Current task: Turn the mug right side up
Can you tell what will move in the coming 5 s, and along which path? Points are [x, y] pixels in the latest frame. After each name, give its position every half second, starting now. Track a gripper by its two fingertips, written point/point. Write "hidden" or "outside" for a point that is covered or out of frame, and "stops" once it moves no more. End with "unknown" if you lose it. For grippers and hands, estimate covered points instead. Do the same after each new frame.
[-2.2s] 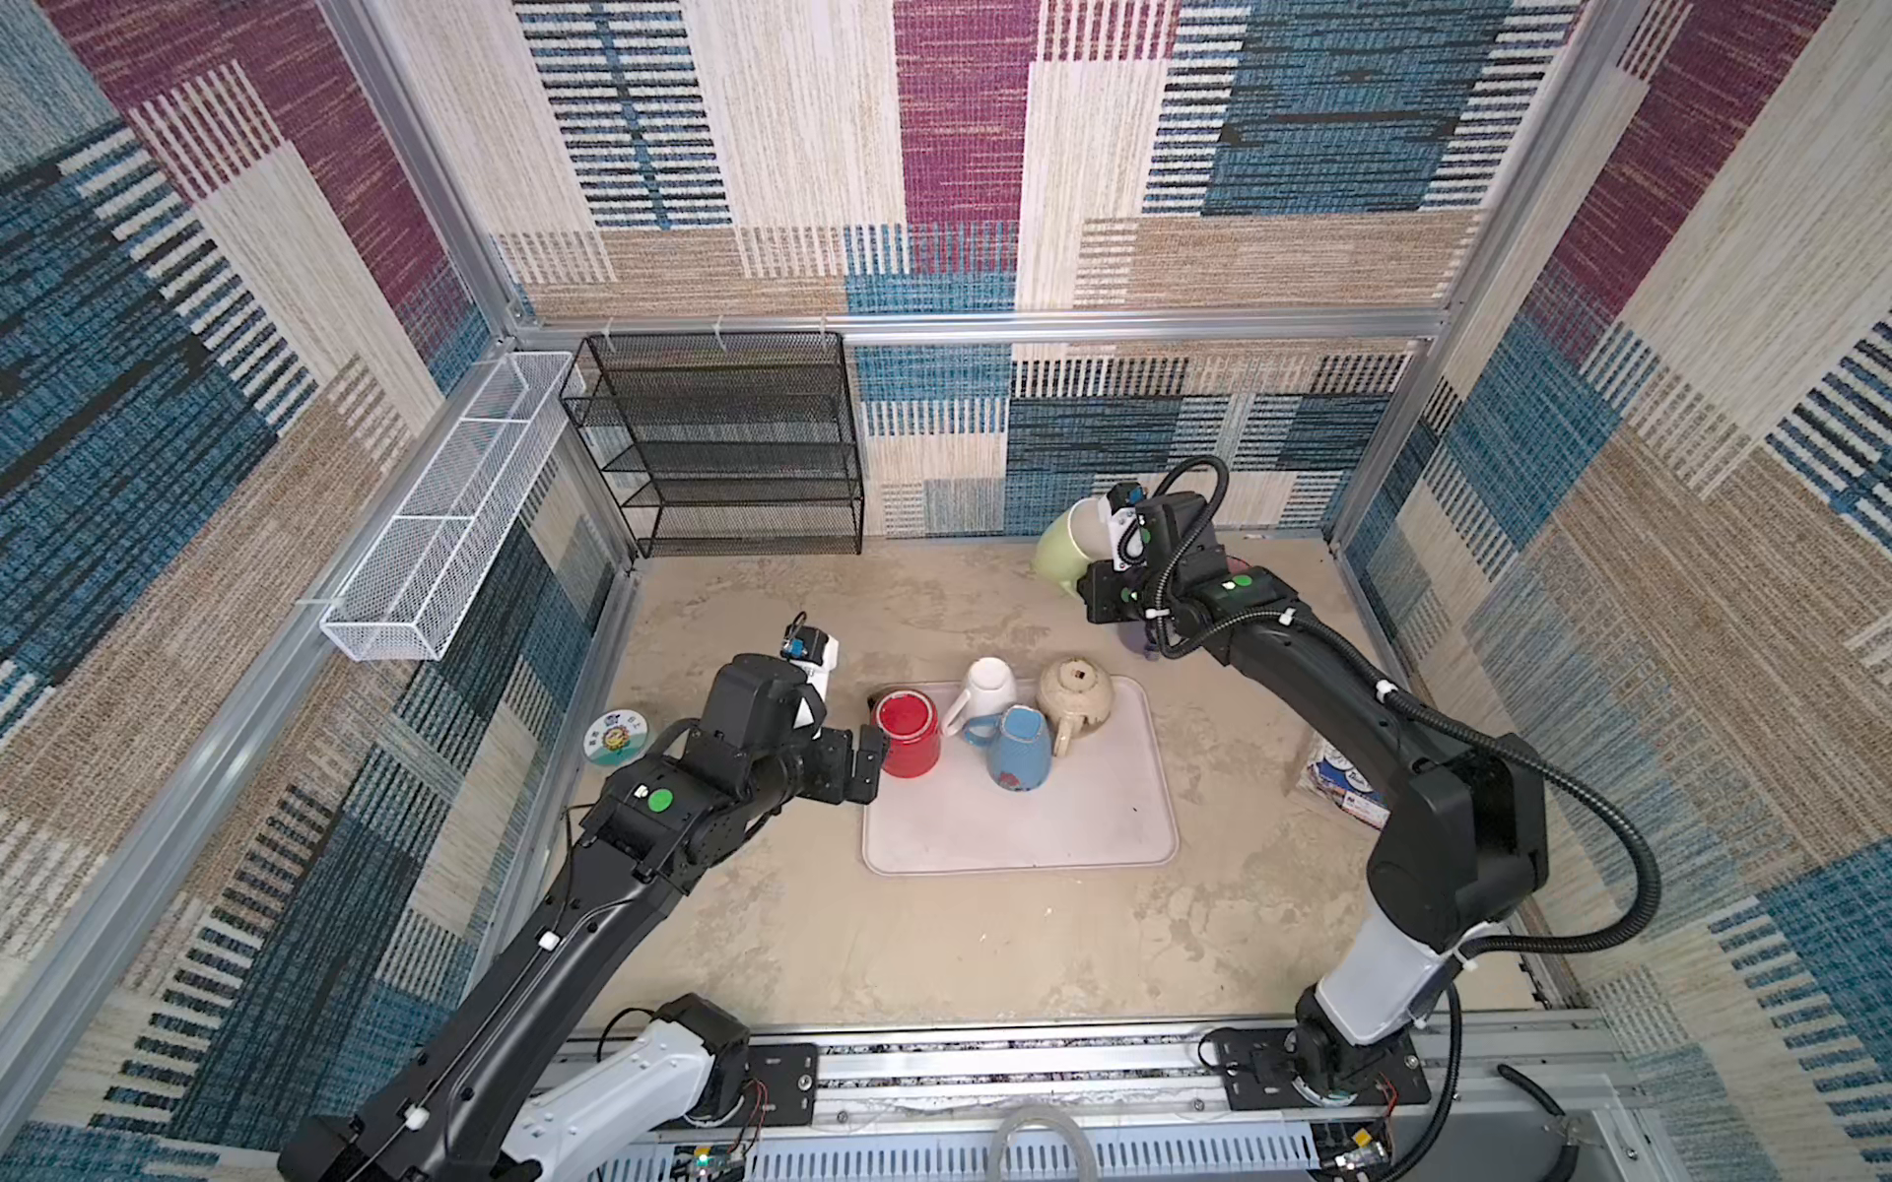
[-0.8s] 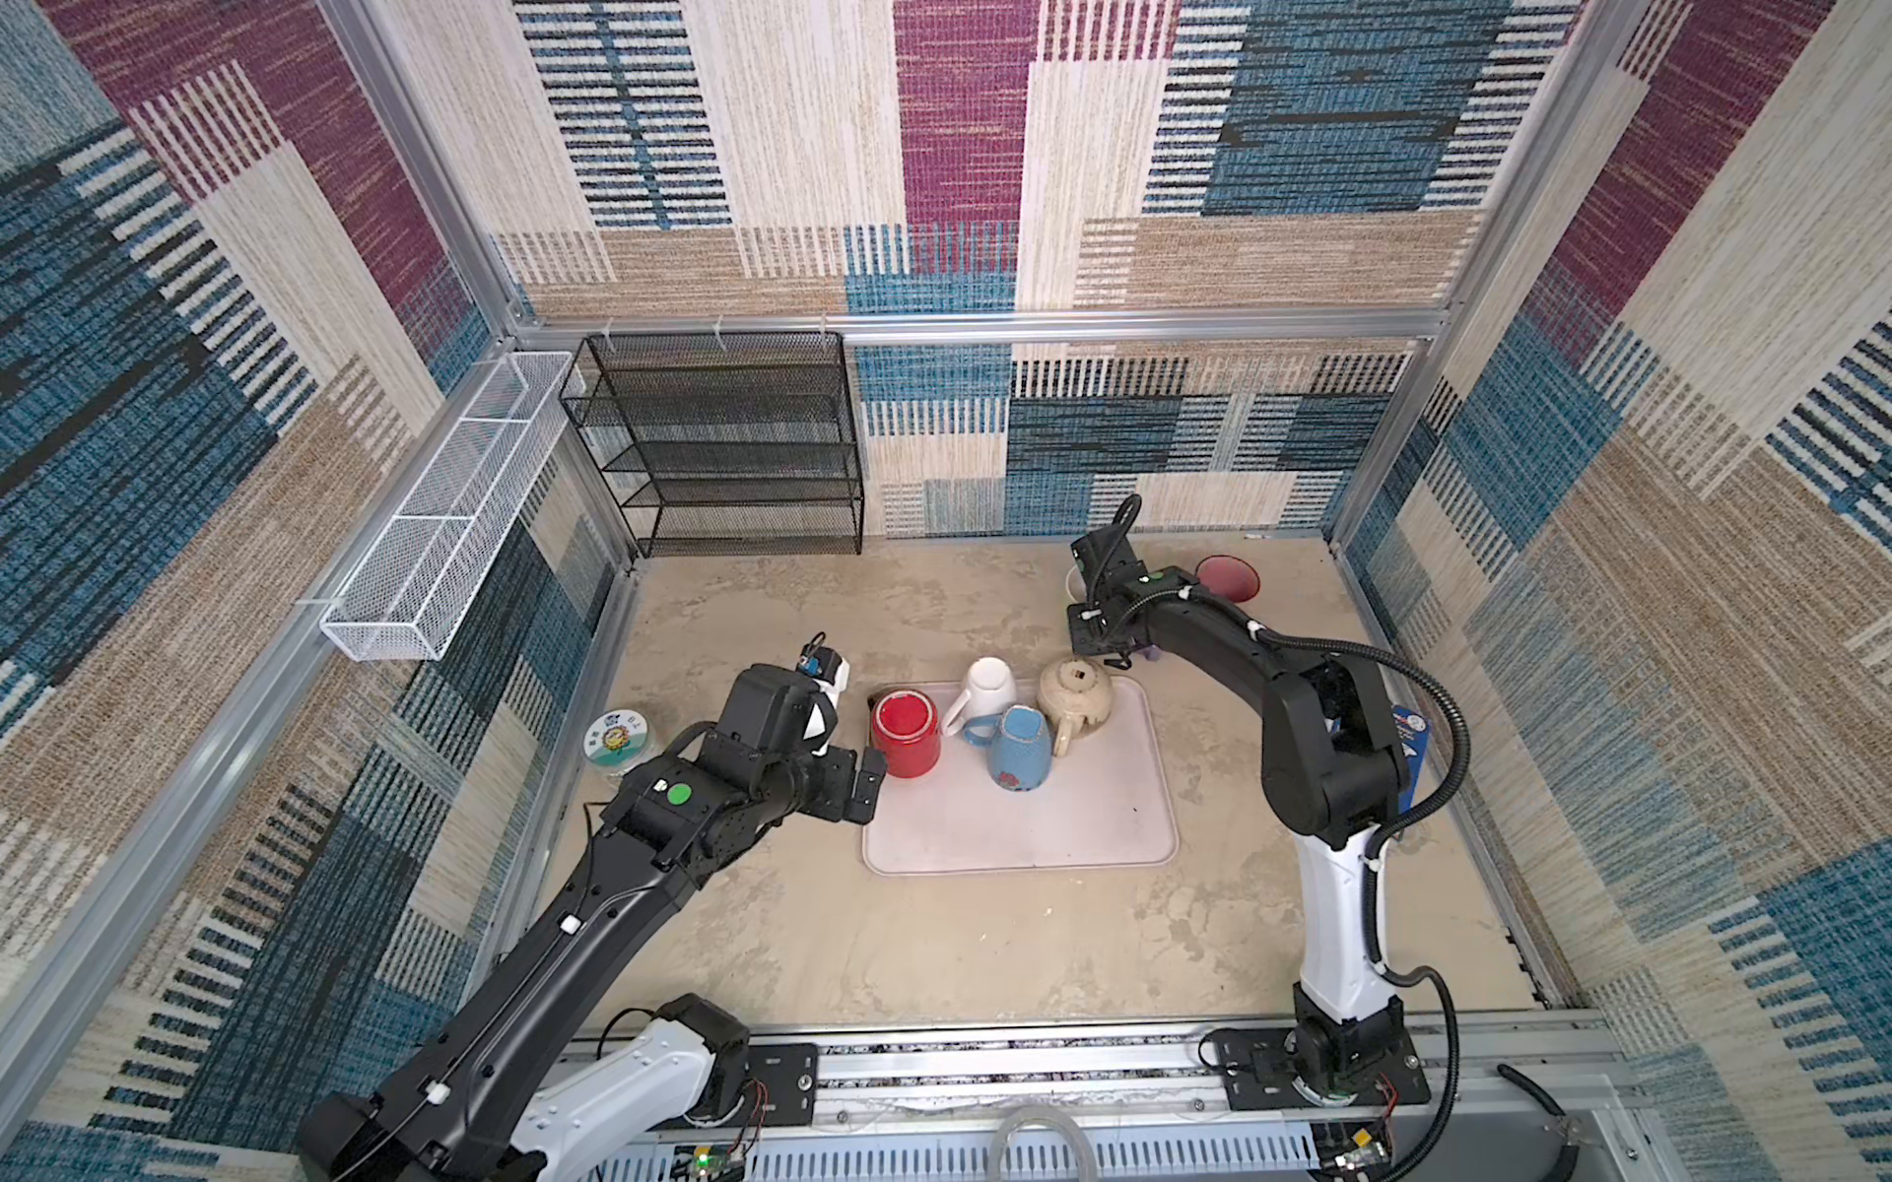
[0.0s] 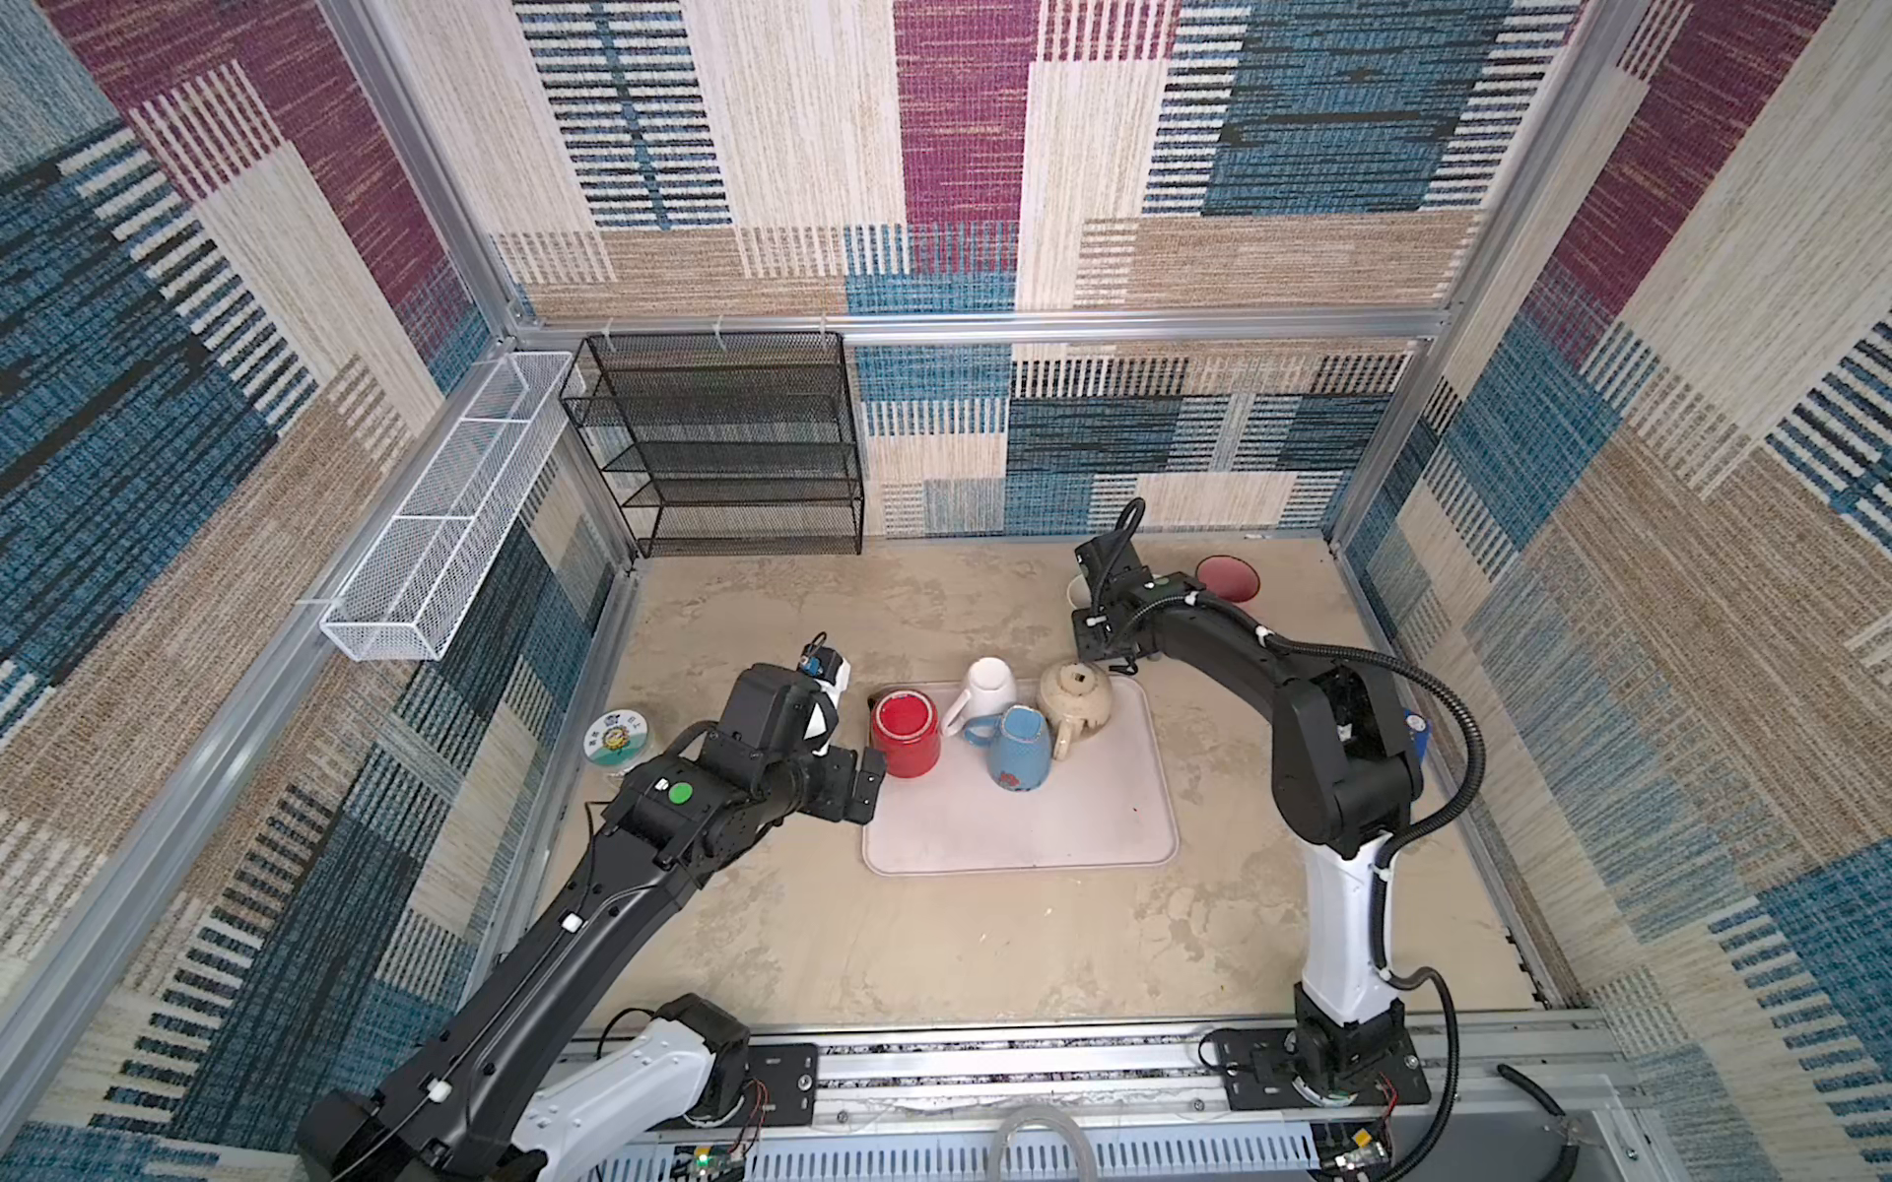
robot's left gripper: [803, 749]/[883, 769] [813, 746]/[888, 766] [909, 718]/[961, 744] [1021, 712]/[1060, 735] [1073, 718]/[1099, 733] [1060, 723]/[1093, 740] [1057, 731]/[1081, 742] [1054, 736]/[1073, 745] [1057, 735]/[1069, 740] [1061, 745]/[1073, 750] [1059, 762]/[1072, 766]
robot's right gripper: [1094, 638]/[1116, 635] [1099, 624]/[1130, 620] [1121, 655]/[1164, 654] [1177, 699]/[1217, 713] [1179, 727]/[1210, 746] stops

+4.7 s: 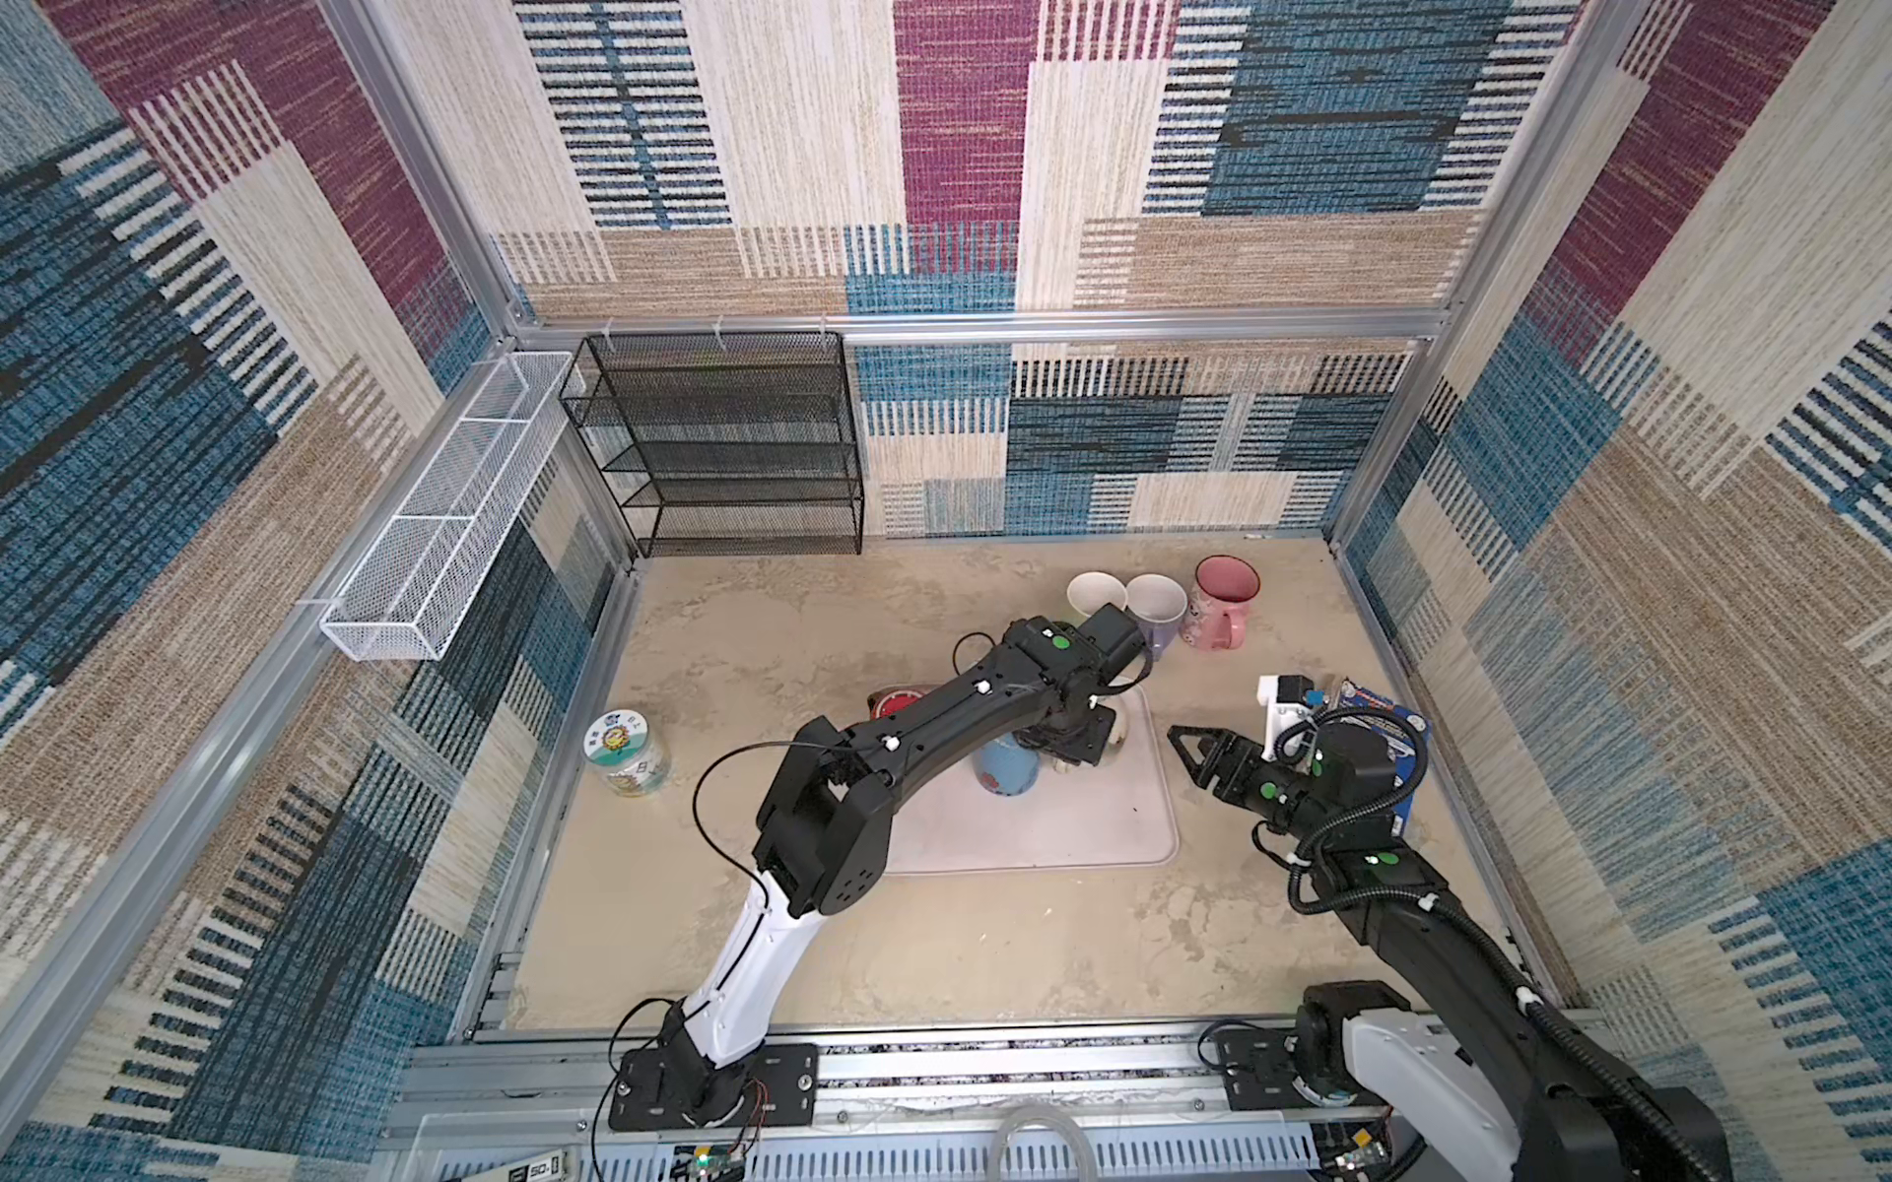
round beige mug: [1088, 718] hidden hidden hidden hidden [1090, 690] [1086, 670] [1089, 649] [1094, 644] stops
robot's left gripper: [1063, 747]/[1076, 752] [1051, 774]/[1064, 779] [1042, 781]/[1058, 788] [1045, 775]/[1059, 781] [1060, 753]/[1074, 758] [1061, 742]/[1075, 743] [1062, 725]/[1072, 722] [1080, 698]/[1087, 694] [1086, 696]/[1093, 693] stops
robot's right gripper: [1171, 731]/[1199, 743] [1170, 733]/[1198, 744] [1170, 733]/[1198, 744] [1169, 733]/[1197, 744] [1166, 742]/[1193, 752] [1153, 765]/[1165, 770] [1133, 762]/[1136, 764] [1107, 738]/[1109, 742] [1098, 710]/[1100, 714] [1095, 696]/[1096, 700] [1090, 691]/[1090, 697]

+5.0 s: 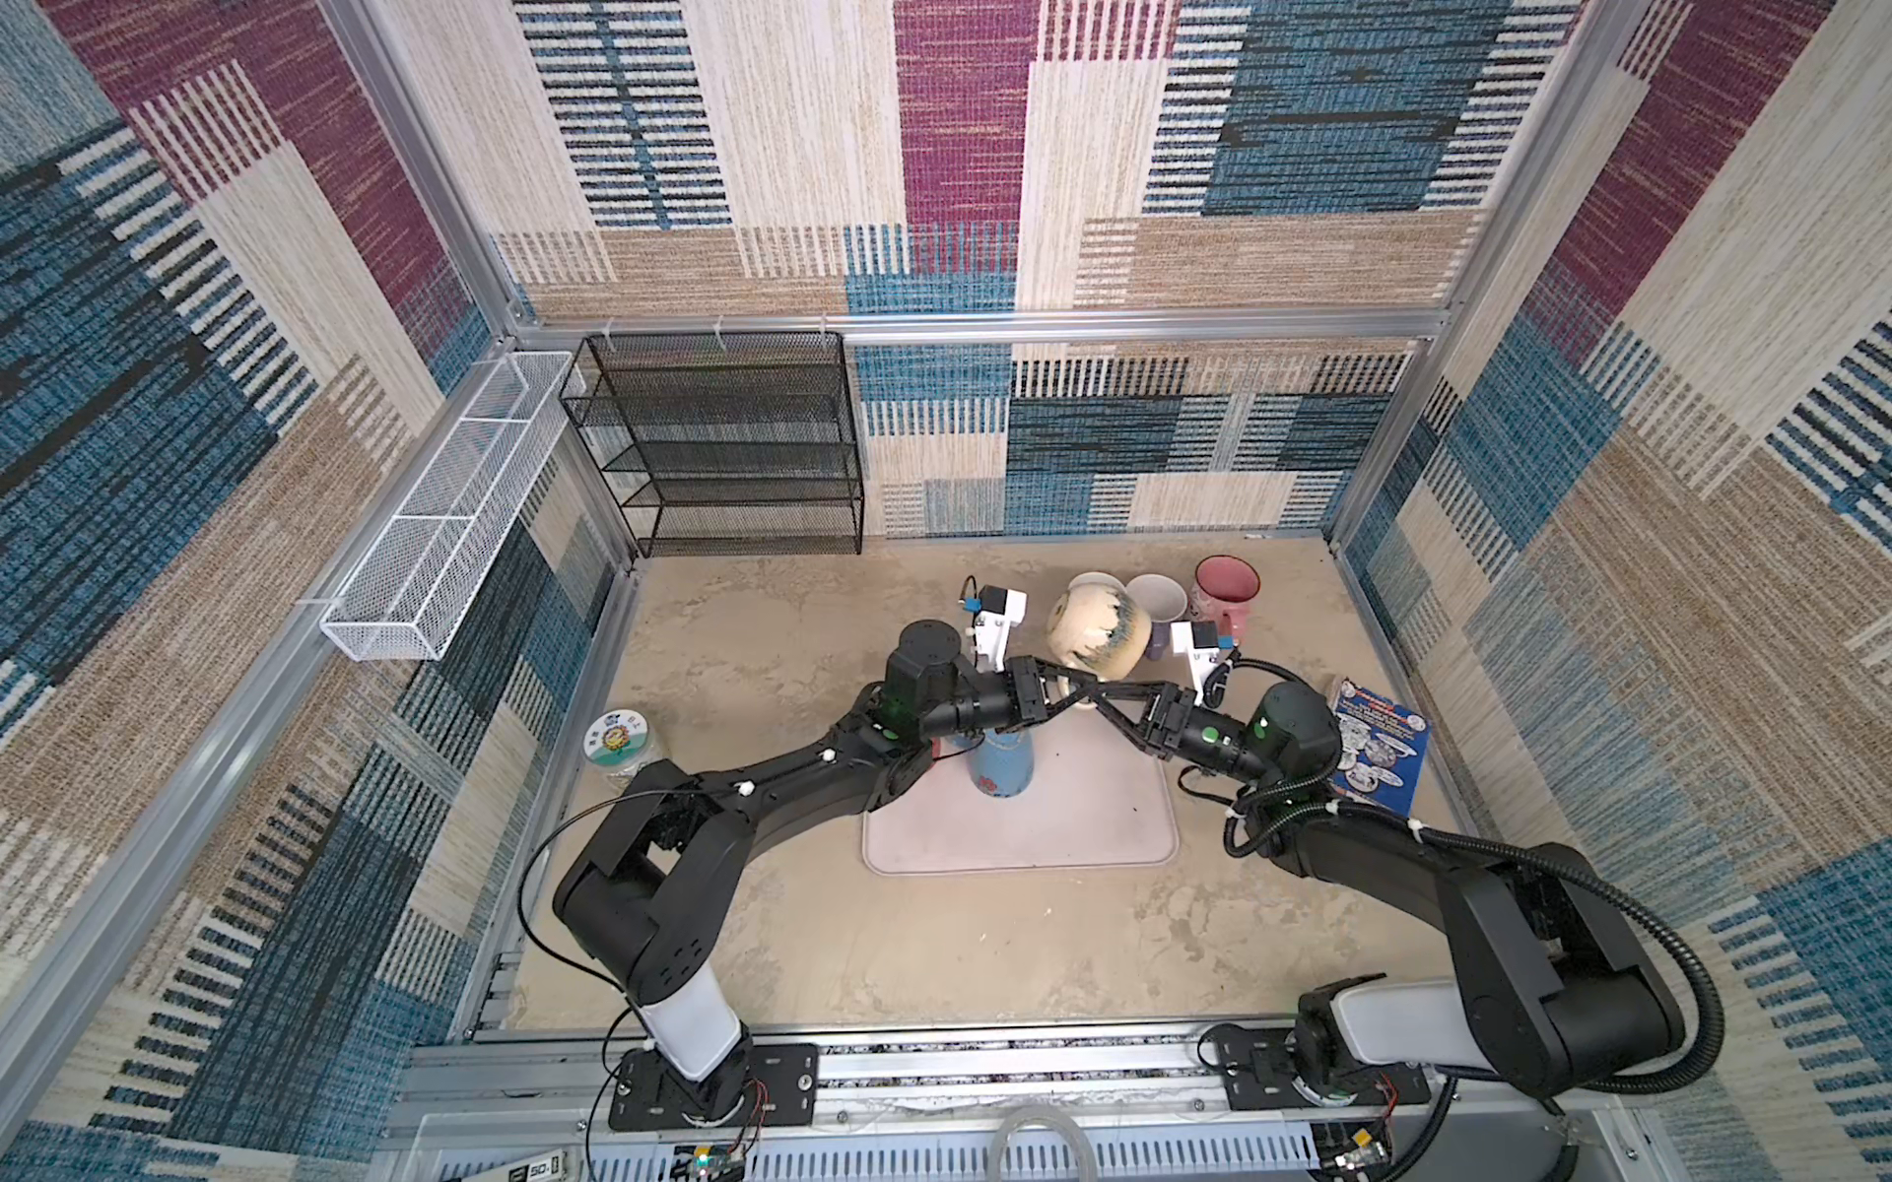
round beige mug: [1100, 632] [1100, 626] [1095, 617] [1091, 615] [1093, 638] [1101, 677] [1105, 707] [1109, 702] [1113, 685] [1109, 660] [1088, 638]
robot's left gripper: [1091, 685]/[1097, 682] [1092, 683]/[1098, 680] [1092, 671]/[1097, 668] [1092, 672]/[1097, 669] [1088, 693]/[1092, 691] [1090, 734]/[1096, 731] [1095, 768]/[1106, 763] [1085, 768]/[1108, 762] [1075, 751]/[1117, 748] [1010, 718]/[1072, 725] [917, 730]/[990, 739]
robot's right gripper: [1090, 691]/[1090, 697] [1090, 682]/[1090, 688] [1084, 670]/[1083, 676] [1082, 670]/[1081, 673] [1084, 689]/[1084, 692] [1092, 731]/[1093, 735] [1101, 760]/[1104, 765] [1104, 758]/[1108, 762] [1112, 741]/[1117, 746] [1108, 706]/[1113, 709] [1089, 677]/[1096, 680]

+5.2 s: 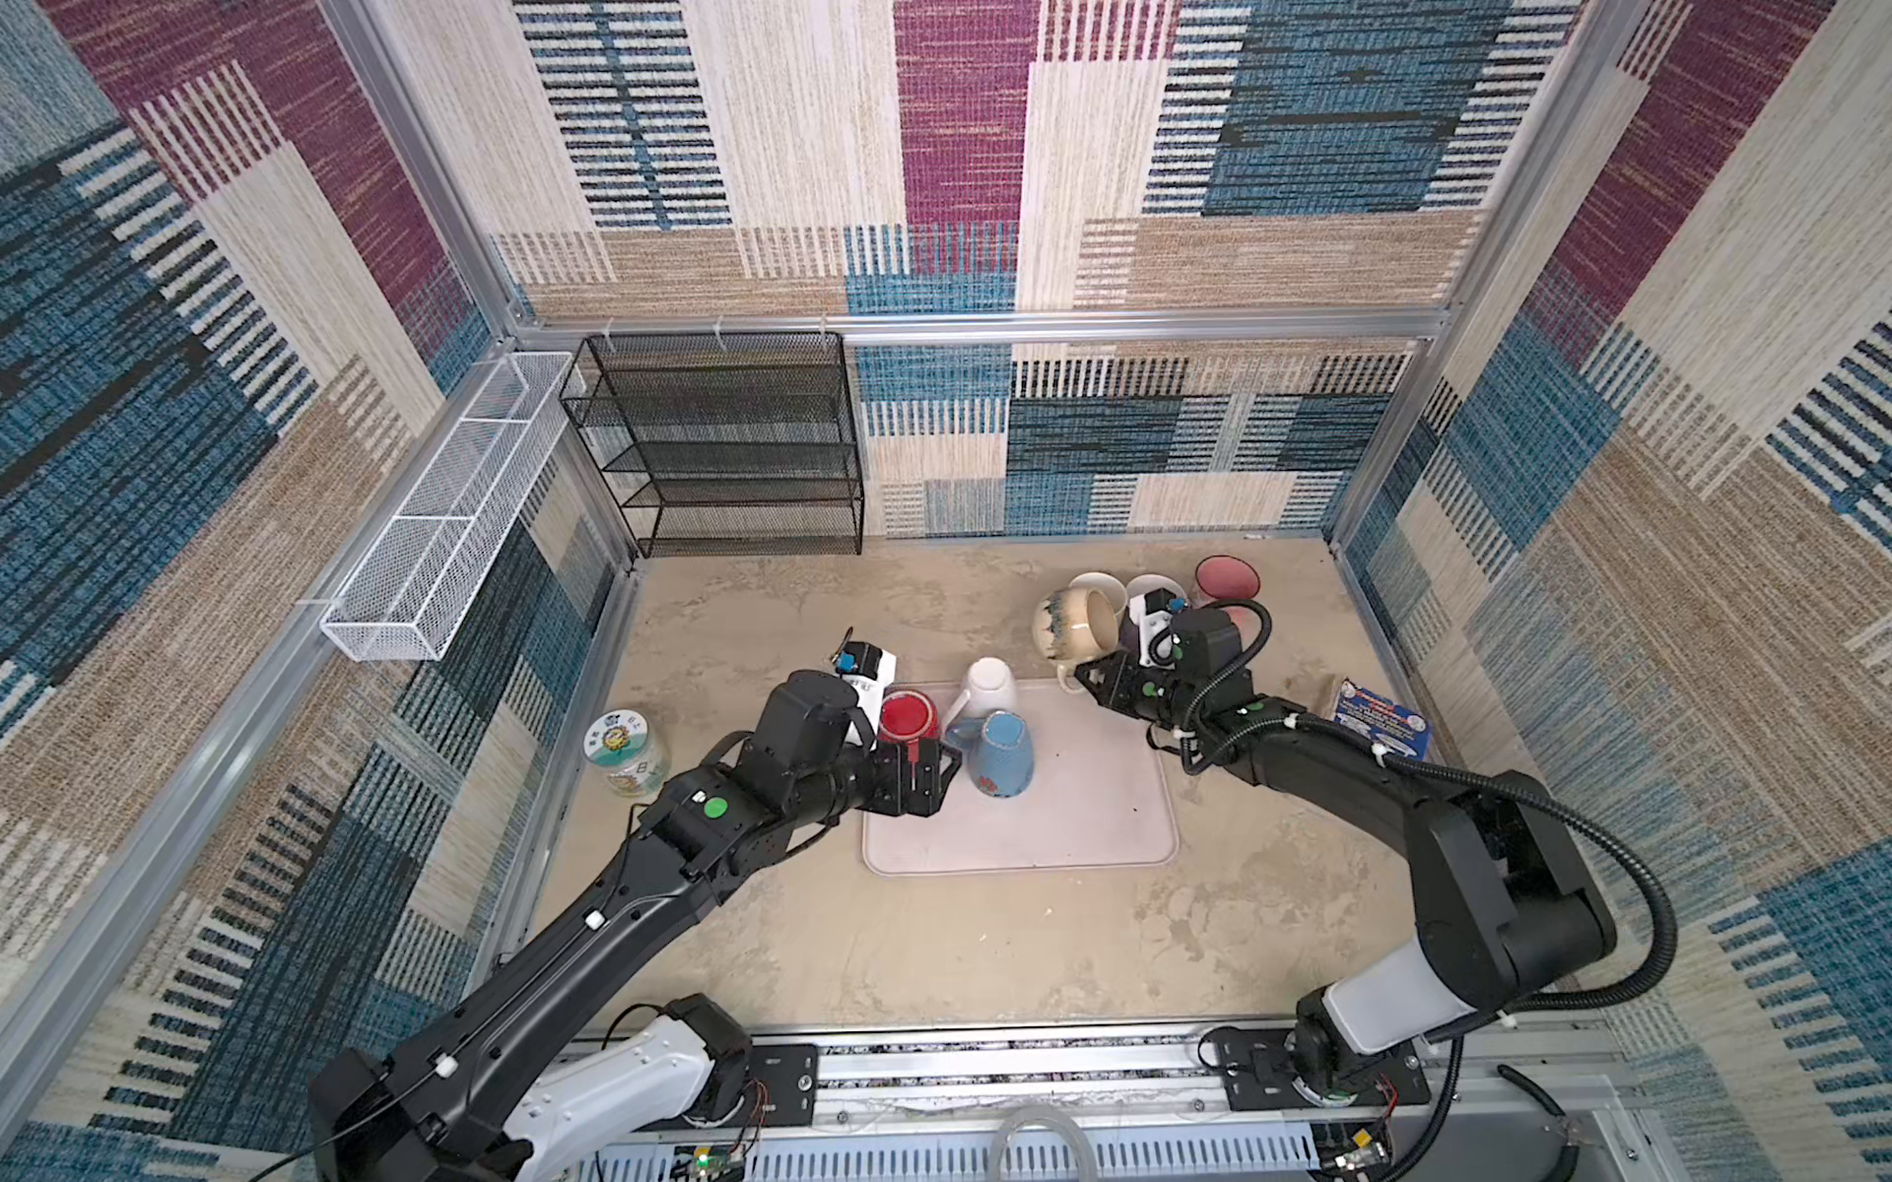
round beige mug: [1079, 629] [1052, 620] [1037, 614] stops
robot's left gripper: [884, 747]/[958, 757] [843, 776]/[919, 784] [832, 783]/[908, 790] [832, 784]/[907, 789] [832, 784]/[906, 788] [832, 784]/[906, 787] [837, 766]/[908, 773] [850, 742]/[907, 749] [860, 729]/[910, 739] [884, 714]/[922, 726] [923, 683]/[956, 699]
robot's right gripper: [1077, 669]/[1085, 672] [1051, 659]/[1061, 661] [1036, 650]/[1046, 651] [1037, 641]/[1048, 640] [1042, 644]/[1053, 642] [1037, 640]/[1061, 636] [1035, 625]/[1071, 619] [1053, 667]/[1093, 660] [1069, 722]/[1108, 715] stops

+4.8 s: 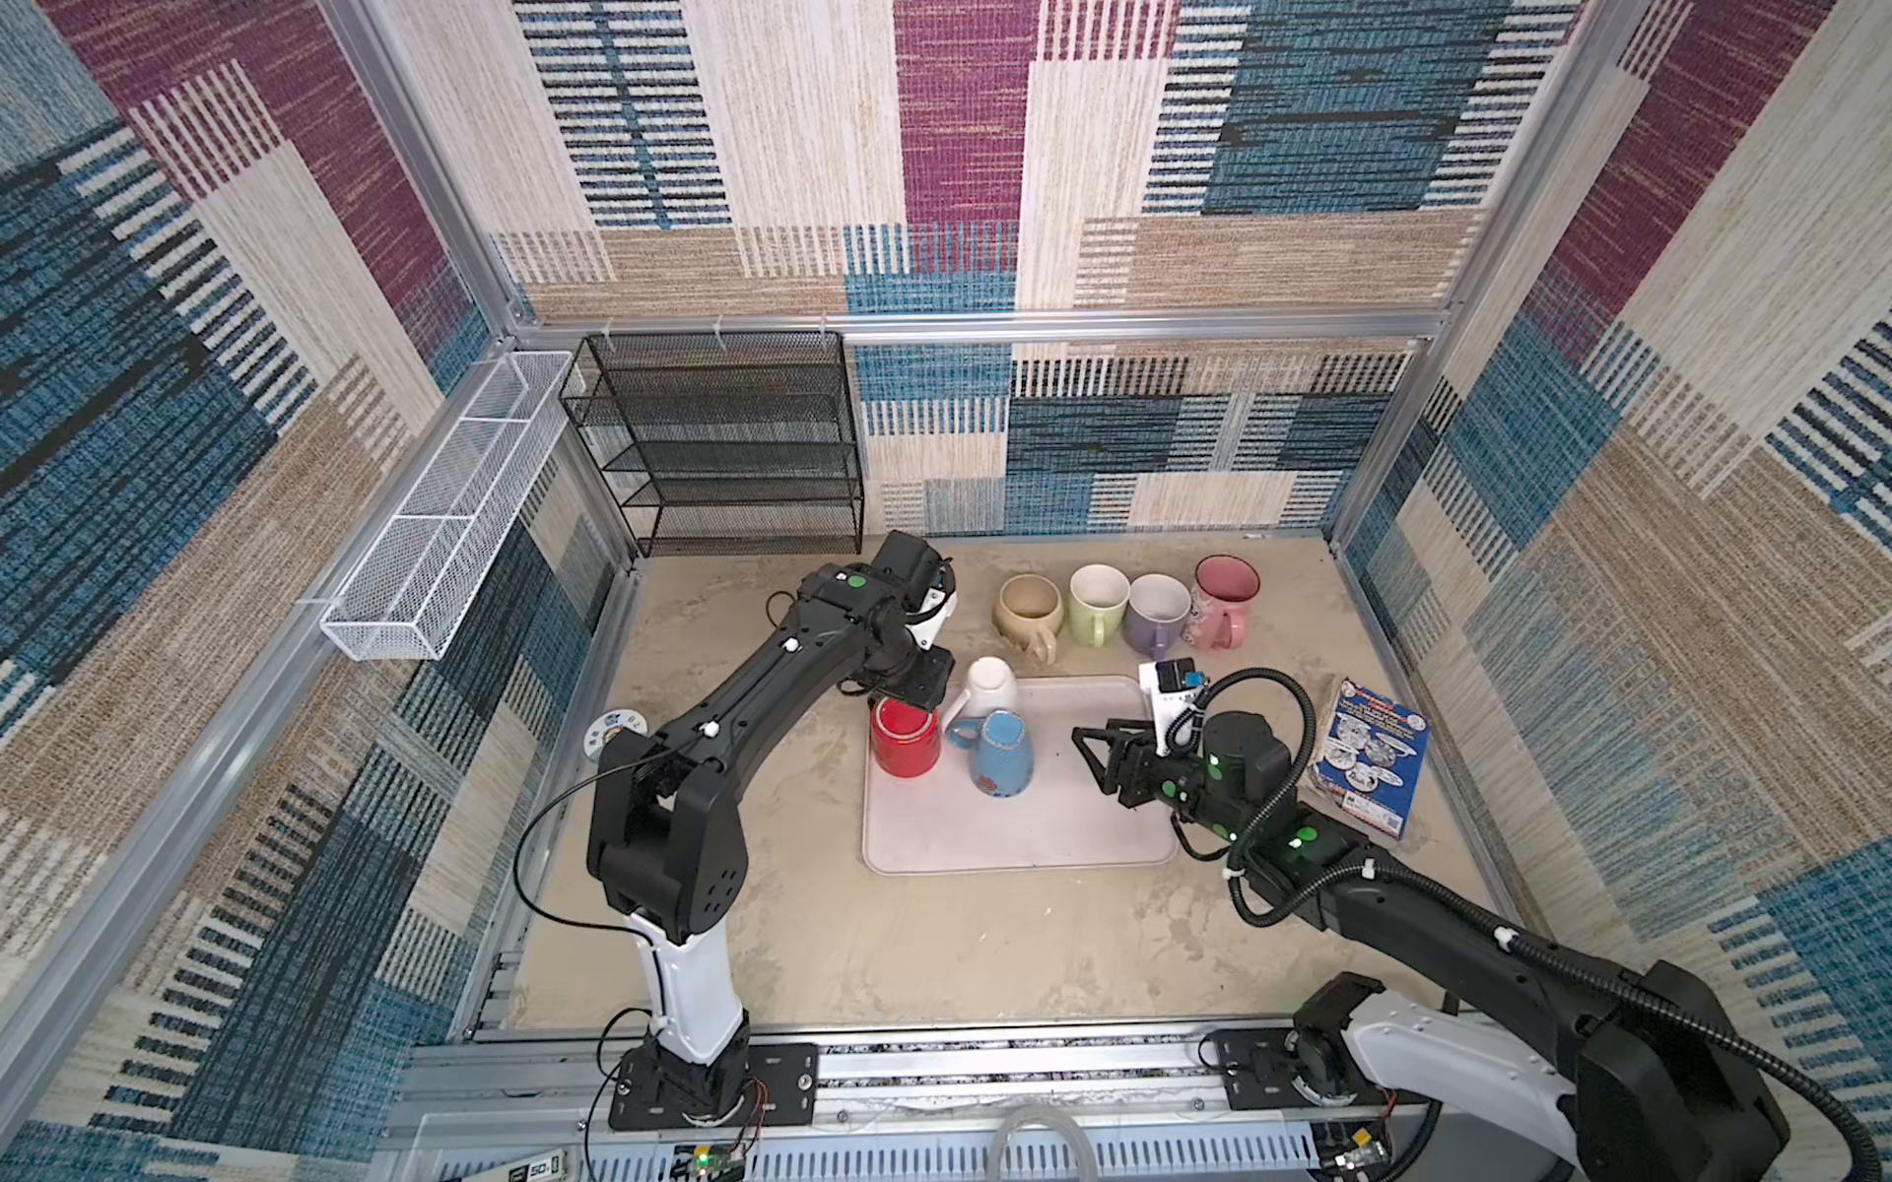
white mug: [984, 694] [984, 694] [986, 694] [990, 694] [990, 692] [994, 691] [1000, 692] [1007, 694] [1022, 702] stops
robot's left gripper: [906, 687]/[943, 701] [941, 691]/[973, 710] [944, 692]/[976, 712] [955, 700]/[988, 723] [958, 705]/[983, 722] [955, 704]/[969, 714] [963, 703]/[976, 713] [964, 704]/[984, 719] [984, 709]/[988, 712] [984, 706]/[991, 711] [982, 684]/[988, 689]

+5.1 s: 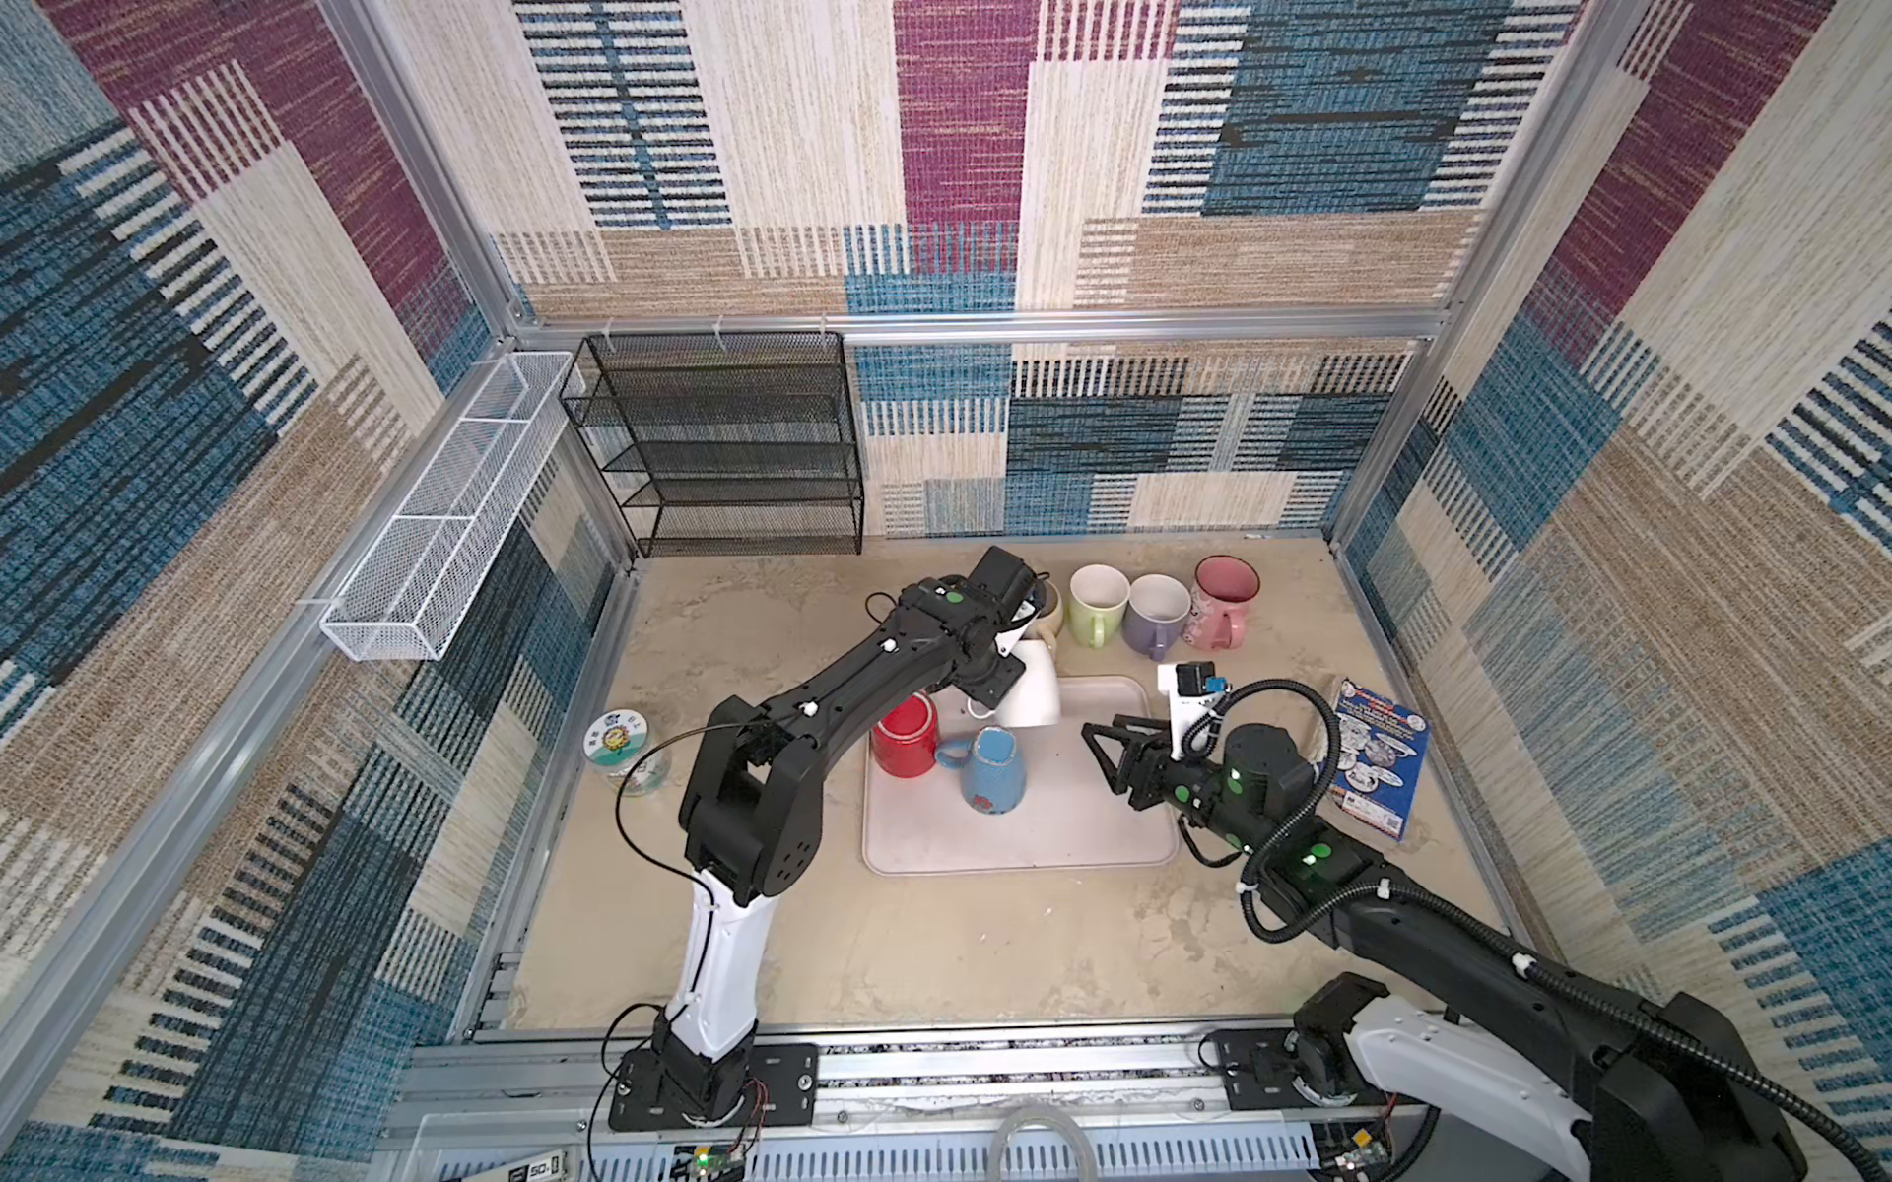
white mug: [1023, 686] [1023, 680] [1023, 650] [980, 609] [948, 594] [939, 587] [935, 576] [934, 571] [936, 573] [946, 570] [922, 573]
robot's left gripper: [983, 678]/[989, 682] [982, 675]/[987, 678] [976, 650]/[981, 652] [939, 625]/[944, 625] [919, 623]/[924, 622] [912, 618]/[917, 616] [910, 611]/[915, 609] [913, 608]/[918, 605] [911, 613]/[916, 610] [880, 634]/[914, 617] [816, 672]/[890, 654]
robot's right gripper: [1085, 729]/[1114, 721] [1085, 729]/[1114, 722] [1088, 722]/[1116, 712] [1067, 726]/[1088, 712] [1006, 675]/[1023, 664] [950, 650]/[963, 640] [927, 631]/[940, 621] stops

